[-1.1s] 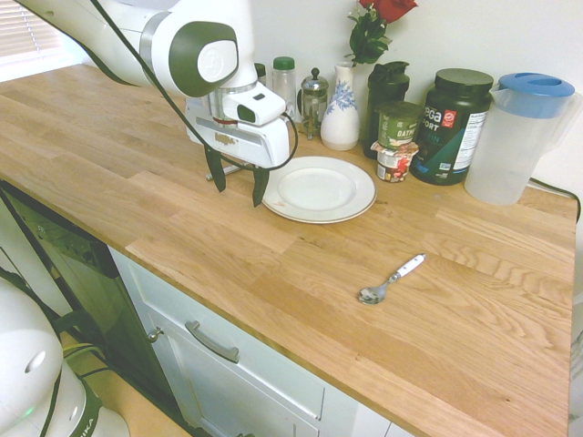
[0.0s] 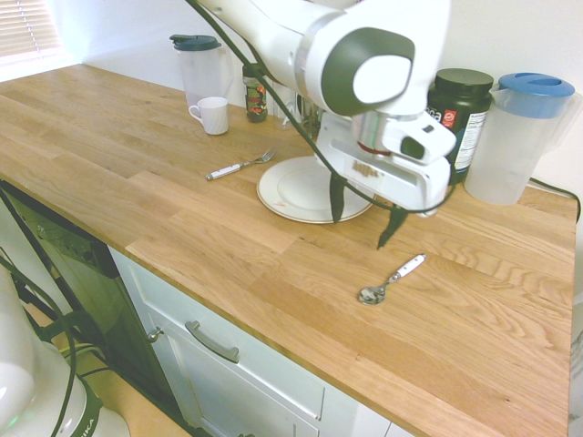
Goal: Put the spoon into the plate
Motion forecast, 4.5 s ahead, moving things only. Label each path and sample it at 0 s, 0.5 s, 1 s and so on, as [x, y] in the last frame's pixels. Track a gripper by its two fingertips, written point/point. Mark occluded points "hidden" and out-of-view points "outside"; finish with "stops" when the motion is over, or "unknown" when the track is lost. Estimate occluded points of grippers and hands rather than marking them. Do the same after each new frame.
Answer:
white-handled spoon: [391, 280] [391, 280] [391, 280] [391, 279] [390, 279] [397, 258] [366, 230] [324, 202] [304, 189] [307, 189]
gripper: [384, 248]/[344, 224] [420, 276]/[380, 250] [425, 279]/[386, 254] [420, 274]/[390, 255] [412, 270]/[401, 262] [410, 262]/[409, 261] [374, 173]/[372, 172] [322, 168]/[321, 167] [321, 177]/[320, 177] [323, 176]/[321, 175]

